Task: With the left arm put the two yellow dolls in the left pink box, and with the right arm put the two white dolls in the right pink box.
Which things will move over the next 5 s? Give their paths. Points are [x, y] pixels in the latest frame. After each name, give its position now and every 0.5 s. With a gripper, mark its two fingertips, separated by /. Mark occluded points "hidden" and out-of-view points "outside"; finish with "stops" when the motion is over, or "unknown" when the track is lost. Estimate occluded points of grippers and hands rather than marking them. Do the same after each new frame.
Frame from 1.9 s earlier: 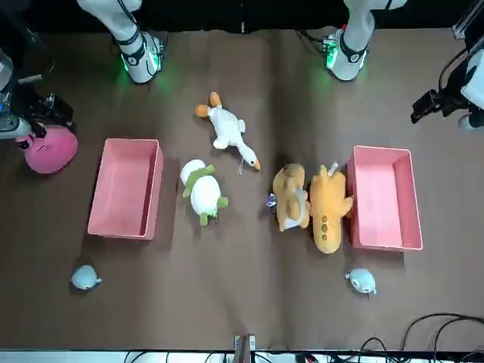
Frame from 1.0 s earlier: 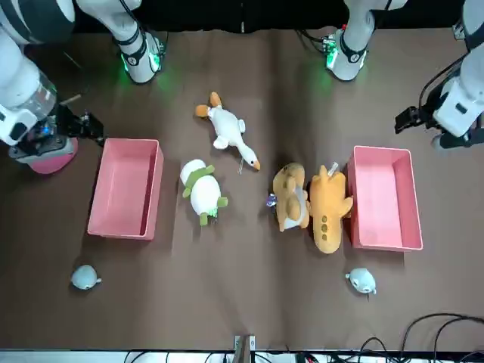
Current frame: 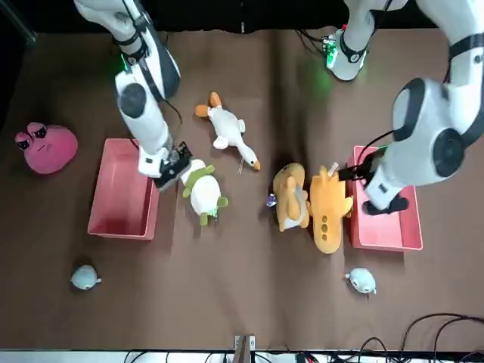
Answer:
white and green plush doll: [203, 190] [203, 190] [204, 191] [207, 192] [194, 182] [157, 169] [142, 164] [138, 166] [135, 166] stops
yellow plush doll with white belly: [290, 197] [290, 197] [290, 197] [290, 197] [295, 187] [333, 156] [382, 154] [392, 174] [392, 184] [390, 191] [389, 198]
left gripper: [170, 188]/[190, 171] [191, 195]/[211, 178] [195, 200]/[213, 186] [199, 198]/[211, 188] [186, 187]/[197, 177] [149, 174]/[159, 163] [133, 168]/[143, 157] [129, 170]/[139, 159] [147, 159]/[160, 145] [171, 143]/[187, 127] [194, 128]/[213, 110]
right gripper: [359, 209]/[386, 203] [321, 222]/[345, 214] [295, 224]/[318, 217] [287, 219]/[307, 215] [295, 210]/[311, 205] [340, 186]/[354, 181] [390, 184]/[404, 180] [394, 201]/[408, 199] [389, 210]/[406, 211] [383, 217]/[405, 220] [377, 225]/[403, 229]

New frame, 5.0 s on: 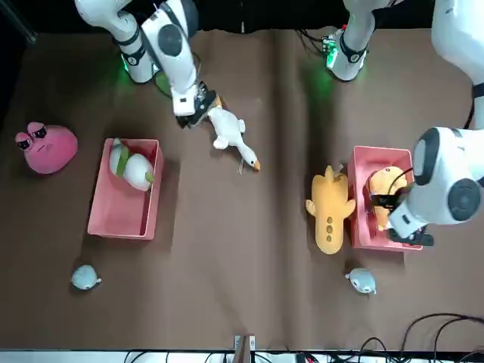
white plush goose: [228, 129] [228, 129] [229, 131] [225, 135] [204, 143] [170, 161] [139, 185] [135, 198] [132, 210] stops
long yellow spotted plush doll: [329, 209] [329, 209] [329, 209] [330, 209] [330, 208] [350, 191] [377, 174] [378, 183] [380, 191] stops
left gripper: [194, 128]/[213, 110] [216, 131]/[233, 115] [220, 136]/[235, 122] [219, 137]/[230, 128] [198, 147]/[209, 138] [161, 166]/[173, 157] [127, 188]/[139, 178] [123, 202]/[135, 191] [119, 215]/[132, 203] [80, 220]/[101, 205] [30, 201]/[58, 190]
right gripper: [377, 225]/[403, 229] [341, 230]/[366, 233] [324, 234]/[348, 238] [320, 234]/[340, 238] [322, 233]/[339, 237] [344, 220]/[359, 224] [369, 207]/[383, 211] [363, 214]/[378, 218] [358, 221]/[372, 225] [355, 223]/[369, 228] [353, 225]/[367, 229]

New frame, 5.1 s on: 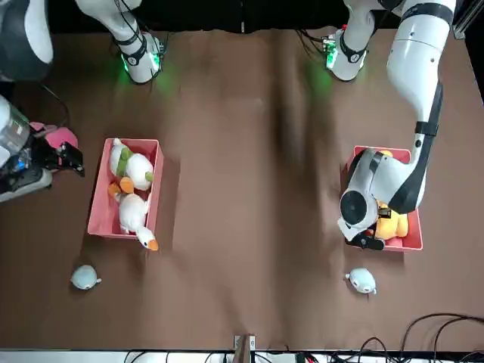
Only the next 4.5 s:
left gripper: [23, 198]/[51, 188] [4, 149]/[26, 149] [0, 142]/[15, 141] outside outside outside outside outside [0, 137]/[17, 137] [0, 138]/[15, 138]
right gripper: [353, 225]/[367, 229] [353, 225]/[367, 230] [349, 225]/[371, 231] [356, 226]/[381, 230] [380, 221]/[408, 221] [434, 193]/[463, 189] [442, 167]/[470, 162] [459, 134]/[482, 131] [453, 127]/[479, 124] [461, 130]/[482, 127]

